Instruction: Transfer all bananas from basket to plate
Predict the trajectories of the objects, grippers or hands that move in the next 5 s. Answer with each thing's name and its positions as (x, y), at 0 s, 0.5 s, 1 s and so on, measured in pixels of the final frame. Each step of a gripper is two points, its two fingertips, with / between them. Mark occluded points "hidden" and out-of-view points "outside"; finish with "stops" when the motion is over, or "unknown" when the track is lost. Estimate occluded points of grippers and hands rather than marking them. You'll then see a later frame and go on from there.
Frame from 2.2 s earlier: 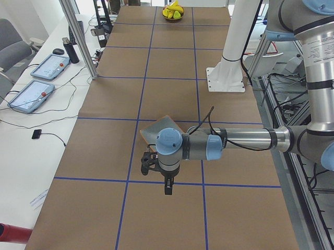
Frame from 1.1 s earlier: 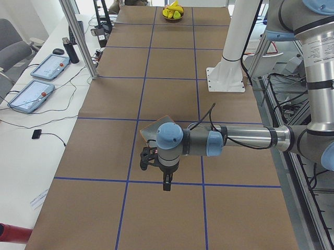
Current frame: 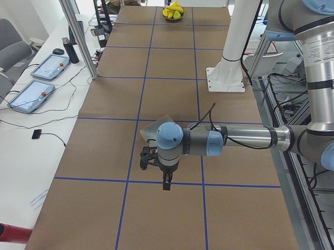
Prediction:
robot's right gripper: (170, 6)/(168, 0) (172, 8)/(170, 2) (174, 9)/(172, 3) (174, 11)/(173, 4) (174, 12)/(173, 6) (174, 12)/(173, 7) (173, 11)/(172, 8) (172, 8)/(171, 5) (171, 8)/(170, 5) (170, 8)/(169, 5) (172, 5)/(171, 2)

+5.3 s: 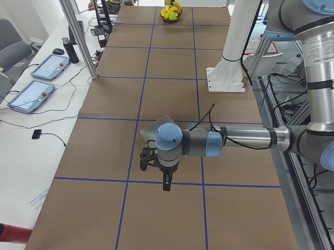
yellow banana: (172, 4) (166, 6) (160, 8) (155, 11) (154, 16) (153, 21) (152, 26) (154, 30) (157, 34) (158, 38) (160, 40)
robot's left gripper: (167, 187)/(169, 168) (164, 184)/(166, 165) (141, 162)/(149, 145) (126, 140)/(138, 126) (132, 116)/(142, 101) (135, 86)/(142, 71) (140, 66)/(144, 51) (147, 55)/(152, 41) (149, 50)/(154, 37) (152, 49)/(157, 37) (160, 49)/(166, 37)
robot's right gripper: (173, 6)/(171, 4) (167, 6)/(166, 4) (157, 5)/(157, 4) (150, 10)/(150, 9) (147, 16)/(148, 15) (146, 21)/(147, 20) (146, 24)/(148, 24) (148, 30)/(151, 29) (150, 33)/(154, 32) (151, 35)/(155, 34) (152, 36)/(155, 35)

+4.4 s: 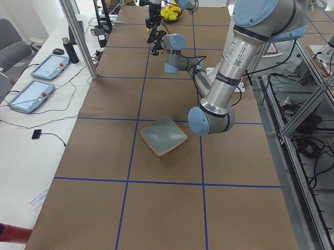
yellow banana: (158, 38) (160, 40) (161, 42) (163, 42) (165, 42) (166, 42) (166, 43) (166, 43) (167, 42) (168, 40) (169, 37)
robot's left gripper: (152, 50)/(156, 37) (159, 49)/(165, 37) (162, 47)/(169, 36) (165, 48)/(171, 36) (167, 48)/(172, 38) (168, 45)/(171, 39) (168, 44)/(171, 39) (168, 46)/(171, 40) (168, 48)/(171, 42) (169, 46)/(172, 41) (170, 41)/(173, 36)
robot's right gripper: (151, 35)/(155, 34) (151, 36)/(155, 35) (154, 38)/(158, 37) (157, 40)/(160, 38) (158, 39)/(161, 38) (159, 40)/(162, 38) (159, 40)/(162, 38) (158, 35)/(162, 32) (156, 29)/(161, 26) (155, 29)/(160, 25) (154, 28)/(158, 23)

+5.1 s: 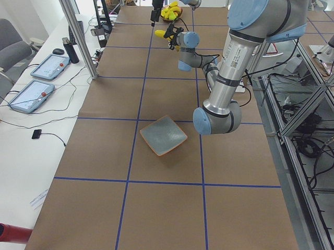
yellow banana: (169, 37) (165, 54) (160, 71) (163, 95) (167, 118) (165, 125) (164, 131) (163, 137) (163, 135) stops
robot's left gripper: (170, 41)/(173, 36) (167, 50)/(170, 44) (160, 74)/(163, 68) (162, 102)/(165, 96) (168, 123)/(171, 118) (163, 128)/(167, 123) (160, 130)/(167, 122) (161, 125)/(170, 114) (159, 116)/(167, 105) (158, 114)/(166, 103) (157, 113)/(166, 103)
robot's right gripper: (154, 27)/(158, 23) (150, 20)/(153, 15) (148, 13)/(150, 7) (150, 6)/outside (151, 0)/outside outside outside outside (155, 0)/outside outside (173, 2)/outside

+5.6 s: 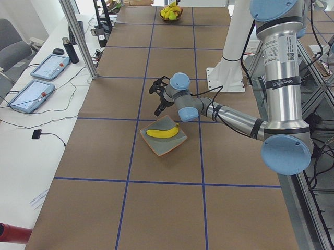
robot's right gripper: (178, 6)/(173, 1) (176, 5)/(172, 1) (175, 4)/(172, 1) (176, 5)/(172, 1) (176, 6)/(173, 3) (174, 6)/(171, 3) (172, 5)/(170, 3) (174, 5)/(172, 2) outside outside outside

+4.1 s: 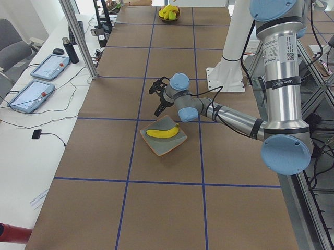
yellow banana: hidden hidden hidden (146, 8) (146, 17) (146, 26) (148, 32) (150, 36) (152, 37) (153, 39) (154, 39)
robot's left gripper: (157, 114)/(166, 103) (157, 114)/(166, 103) (155, 109)/(164, 98) (150, 90)/(157, 78) (152, 69)/(159, 57) (152, 60)/(158, 48) (153, 57)/(158, 45) (156, 54)/(162, 42) (157, 51)/(163, 39) stops
robot's right gripper: outside outside outside (145, 11)/(144, 9) (144, 22)/(145, 20) (144, 27)/(147, 26) (146, 34)/(151, 34) (149, 38)/(154, 37) (150, 39)/(155, 38) stops

